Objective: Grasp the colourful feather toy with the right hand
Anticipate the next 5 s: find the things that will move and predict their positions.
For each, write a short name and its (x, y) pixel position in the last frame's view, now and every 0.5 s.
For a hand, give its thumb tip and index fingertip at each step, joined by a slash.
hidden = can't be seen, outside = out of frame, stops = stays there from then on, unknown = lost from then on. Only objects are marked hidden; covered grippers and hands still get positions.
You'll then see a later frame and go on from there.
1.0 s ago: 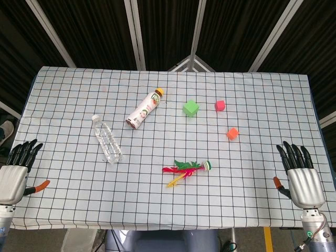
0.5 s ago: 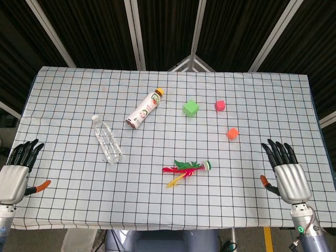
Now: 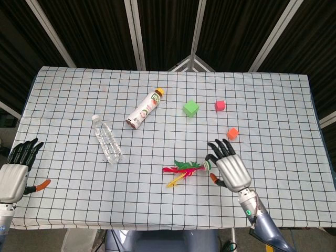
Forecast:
colourful feather shuttlecock toy: (188, 170) (188, 170) (188, 170) (188, 170) (188, 169) (188, 169) (188, 168) (198, 162) (215, 162) stops
right robot hand: (211, 174)/(206, 159) (186, 175)/(182, 162) (180, 170)/(176, 160) (178, 168)/(176, 160) (177, 165)/(176, 160) (177, 164)/(175, 160) (178, 163)/(176, 160) (196, 156)/(195, 153) (223, 152)/(221, 145) (245, 157)/(240, 133) (272, 167)/(272, 137)

